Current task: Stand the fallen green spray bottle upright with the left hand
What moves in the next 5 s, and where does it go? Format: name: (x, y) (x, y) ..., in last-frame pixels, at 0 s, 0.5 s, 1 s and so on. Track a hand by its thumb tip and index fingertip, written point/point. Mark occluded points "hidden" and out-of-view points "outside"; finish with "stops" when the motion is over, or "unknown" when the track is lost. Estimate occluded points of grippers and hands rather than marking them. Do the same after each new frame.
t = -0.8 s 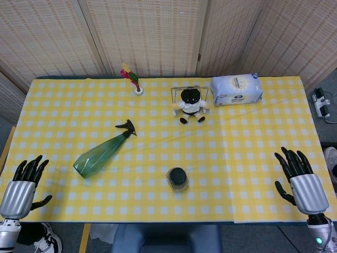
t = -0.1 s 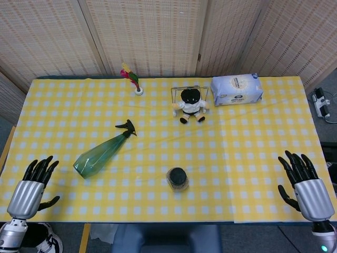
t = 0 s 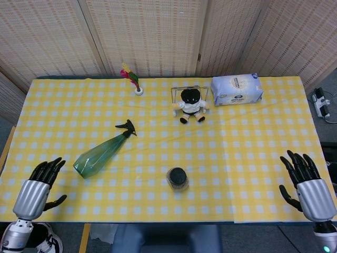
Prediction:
green spray bottle: (103, 153) (103, 153) (103, 153) (103, 153) (103, 153) (103, 153) (103, 153) (102, 152) (103, 154) (105, 148) (106, 132)
left robot hand: (66, 196)/(65, 161) (102, 183)/(106, 159) (127, 164)/(129, 142) (141, 149)/(141, 130) (136, 143)/(136, 128) (127, 143)/(128, 130) (125, 143)/(126, 130) (125, 143)/(127, 130) (126, 150)/(133, 136) (119, 148)/(124, 132) (103, 134)/(98, 113)
right robot hand: (281, 186)/(281, 157) (283, 183)/(284, 153) (290, 178)/(293, 147) (296, 174)/(300, 143) (299, 172)/(304, 142) (300, 172)/(305, 141) (300, 172)/(306, 141) (300, 173)/(306, 142) (300, 175)/(306, 143) (299, 177)/(304, 145) (295, 179)/(299, 148)

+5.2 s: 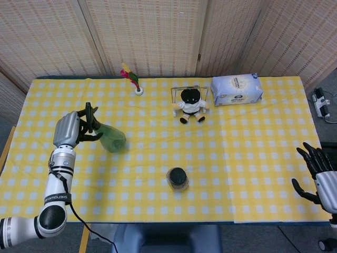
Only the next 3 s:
green spray bottle: (107, 134) (106, 141) (107, 143) stops
left robot hand: (102, 133)/(97, 108) (101, 138)/(97, 113) (102, 139)/(99, 115) (103, 141)/(100, 114) (98, 143)/(94, 120) (84, 149)/(80, 125) (74, 155)/(71, 129)
right robot hand: (293, 179)/(297, 148) (294, 179)/(298, 148) (294, 180)/(298, 149) (294, 181)/(298, 150) (295, 181)/(299, 150) (292, 183)/(295, 152) (289, 184)/(291, 154)

